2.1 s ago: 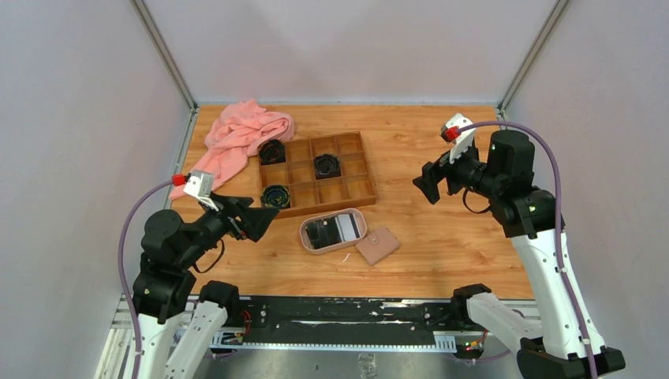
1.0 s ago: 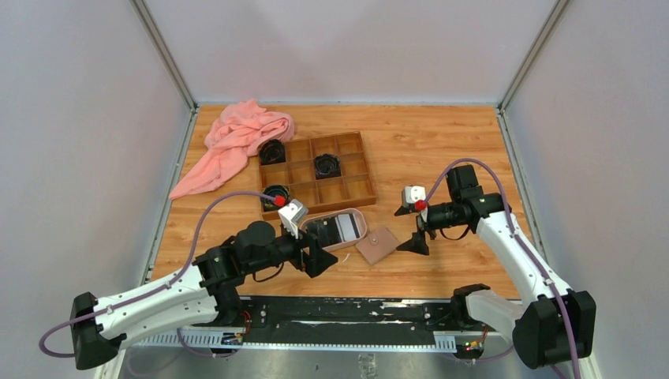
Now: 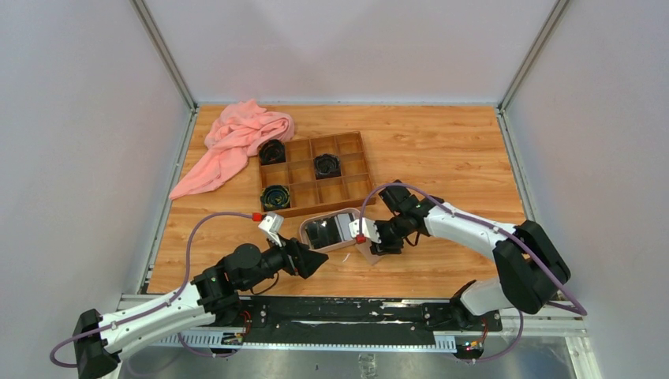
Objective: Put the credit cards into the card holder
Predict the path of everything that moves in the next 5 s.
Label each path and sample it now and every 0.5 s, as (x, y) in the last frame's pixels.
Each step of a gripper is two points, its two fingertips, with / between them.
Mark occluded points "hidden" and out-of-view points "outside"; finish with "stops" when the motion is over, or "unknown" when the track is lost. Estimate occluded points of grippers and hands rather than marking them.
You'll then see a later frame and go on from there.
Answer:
pinkish-brown card holder with blue sleeves: (377, 245) (377, 245) (377, 245) (379, 244) (383, 244) (389, 243) (391, 244) (392, 245) (392, 248) (387, 256) (385, 260)
robot's left gripper: (309, 246)/(327, 254) (309, 246)/(327, 254) (309, 247)/(326, 254) (309, 247)/(327, 255) (310, 249)/(328, 256) (318, 250)/(337, 257) (345, 247)/(365, 257) (356, 244)/(377, 254) (365, 223)/(382, 235) (352, 223)/(368, 236) (361, 245)/(373, 255)
robot's right gripper: (378, 254)/(375, 242) (375, 247)/(372, 235) (373, 242)/(372, 238) (373, 235)/(373, 235) (389, 228)/(389, 228) (403, 226)/(403, 226) (404, 231)/(404, 231) (405, 232)/(405, 232) (406, 231)/(406, 231) (403, 236)/(403, 236) (405, 230)/(405, 230)

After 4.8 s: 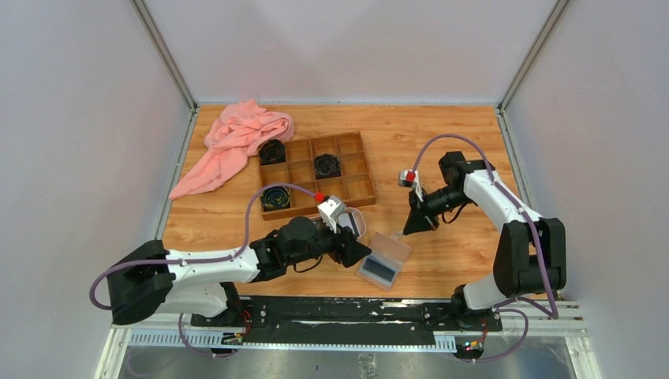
robot's left gripper: (358, 237)/(371, 249) (367, 254)/(377, 263) (365, 259)/(375, 267) (372, 264)/(381, 269) (386, 260)/(395, 265) (387, 256)/(396, 261) (362, 251)/(371, 257) (354, 255)/(371, 261) (363, 263)/(377, 264) (370, 263)/(382, 262) (372, 262)/(384, 259)
robot's right gripper: (404, 232)/(404, 232) (409, 227)/(409, 227) (419, 234)/(420, 232) (418, 228)/(424, 220) (413, 225)/(419, 213) (404, 222)/(406, 211) (389, 237)/(389, 237) (400, 240)/(400, 239) stops

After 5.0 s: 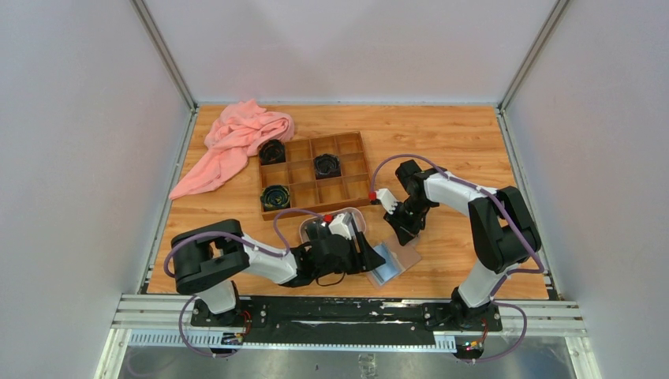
pinkish-brown card holder with blue sleeves: (392, 260) (397, 258) (402, 256) stops
robot's left gripper: (372, 262)/(384, 259) (377, 256)/(390, 254) (385, 246)/(395, 244) (391, 244)/(401, 242) (402, 245)/(412, 243) (411, 252)/(422, 251) (411, 252)/(422, 251) (412, 251)/(422, 251) (413, 251)/(422, 250) (413, 251)/(421, 250) (403, 248)/(412, 249)
robot's right gripper: (401, 244)/(401, 244) (401, 244)/(401, 243) (404, 233)/(408, 227) (414, 231)/(416, 228) (415, 244)/(416, 242) (415, 243)/(416, 242) (429, 221)/(432, 217) (429, 215)/(431, 209) (424, 225)/(424, 225) (417, 235)/(417, 235) (420, 245)/(420, 245)

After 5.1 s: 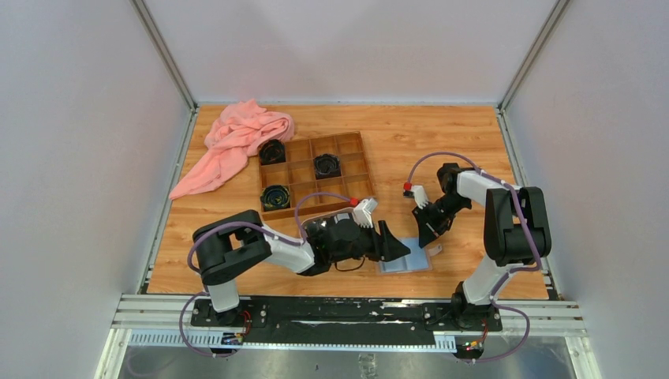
robot's left gripper: (399, 248)/(410, 249) (383, 256)/(397, 257) (384, 256)/(399, 257) (386, 256)/(401, 257) (399, 254)/(414, 256) (414, 254)/(429, 258) (411, 255)/(426, 258) (405, 251)/(420, 256) (390, 252)/(400, 256) (374, 247)/(385, 251) (347, 228)/(361, 234)
robot's right gripper: (420, 246)/(420, 246) (420, 246)/(420, 246) (420, 246)/(420, 246) (420, 246)/(420, 246) (420, 246)/(420, 246) (419, 242)/(420, 241) (418, 230)/(419, 229) (416, 245)/(416, 245) (415, 243)/(415, 243) (412, 245)/(412, 245) (405, 249)/(405, 249)

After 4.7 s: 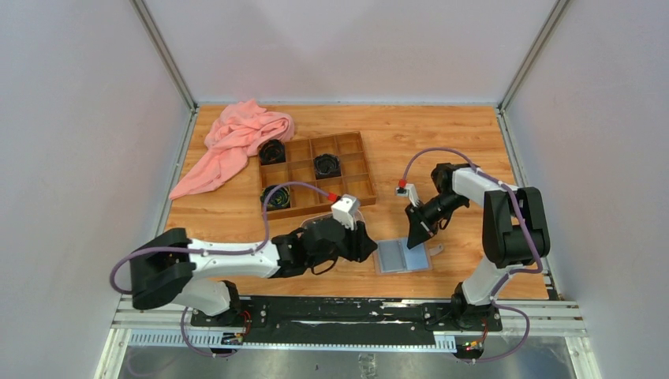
dark grey credit card: hidden (328, 231) (328, 231) (328, 231) hidden hidden hidden hidden hidden hidden (394, 258)
robot's left gripper: (366, 240)/(377, 244) (335, 226)/(355, 234) (315, 230)/(337, 238) (316, 231)/(338, 240) (338, 238)/(358, 247) (364, 246)/(379, 252) (369, 251)/(384, 256) (377, 251)/(393, 255) (385, 253)/(400, 256) (395, 253)/(409, 256) (415, 252)/(429, 256)
robot's right gripper: (408, 247)/(408, 247) (404, 249)/(404, 249) (398, 256)/(398, 255) (400, 257)/(401, 256) (401, 253)/(402, 252) (400, 249)/(401, 248) (400, 255)/(400, 255) (402, 256)/(403, 256) (403, 256)/(403, 256) (404, 252)/(405, 252) (420, 233)/(421, 232)

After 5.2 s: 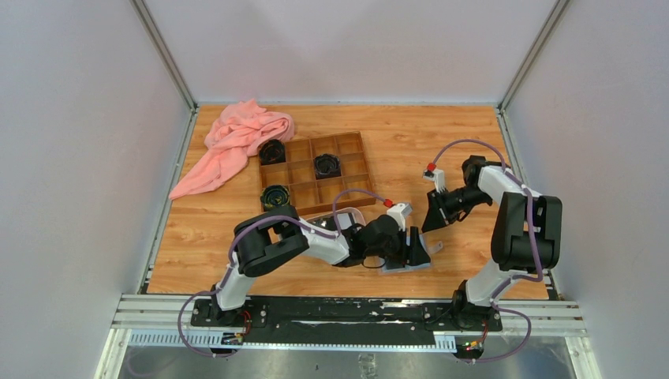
robot's left gripper: (416, 255)/(430, 258) (416, 253)/(430, 257) (397, 245)/(410, 251) (369, 242)/(383, 249) (355, 239)/(369, 246) (341, 227)/(355, 229) (338, 220)/(353, 219) (337, 222)/(352, 222) (336, 224)/(351, 223) (336, 224)/(351, 223) (341, 222)/(350, 221)
robot's right gripper: (423, 230)/(423, 229) (416, 241)/(417, 240) (418, 240)/(418, 240) (414, 241)/(414, 240) stops

